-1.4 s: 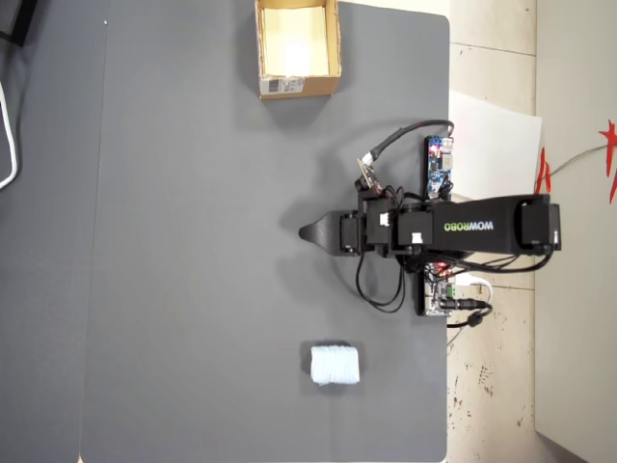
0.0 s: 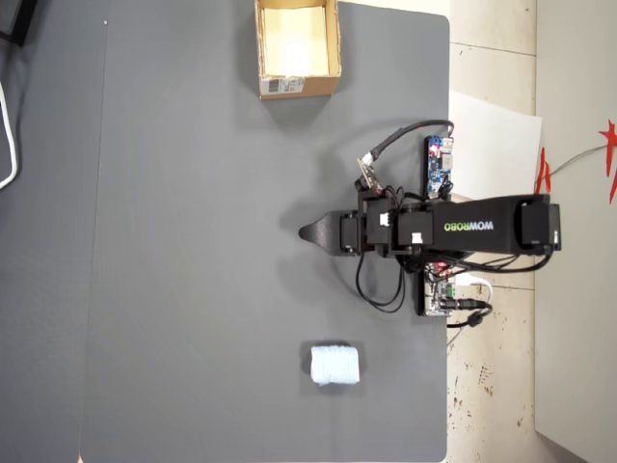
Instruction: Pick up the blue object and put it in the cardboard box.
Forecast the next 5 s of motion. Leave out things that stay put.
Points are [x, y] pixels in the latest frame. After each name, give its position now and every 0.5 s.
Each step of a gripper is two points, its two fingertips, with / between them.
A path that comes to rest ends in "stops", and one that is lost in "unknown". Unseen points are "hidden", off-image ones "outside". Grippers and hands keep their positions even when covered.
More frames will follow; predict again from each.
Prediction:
light blue yarn spool: [335, 365] [335, 365] [335, 365] [335, 365] [335, 365] hidden [300, 345] [285, 297] [279, 193] [296, 75] [295, 46]
black robot gripper: [299, 232]/[303, 232] [305, 265]/[312, 254] [312, 298]/[321, 276] [328, 330]/[336, 294] [337, 373]/[340, 328] [336, 389]/[338, 344] [309, 376]/[316, 342] [275, 313]/[288, 297] [265, 193]/[280, 197] [286, 56]/[297, 86] [290, 18]/[297, 61]

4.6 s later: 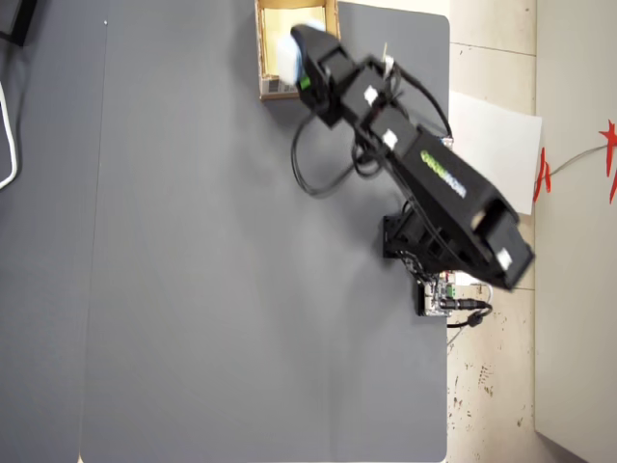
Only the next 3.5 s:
light blue yarn spool: [300, 51] [294, 45] [288, 40] [289, 44] [290, 48] stops
black robot gripper: [292, 28]/[301, 64] [289, 16]/[296, 60] [286, 4]/[292, 56] [291, 79]/[296, 114] [295, 154]/[299, 172] [299, 230]/[303, 230] stops

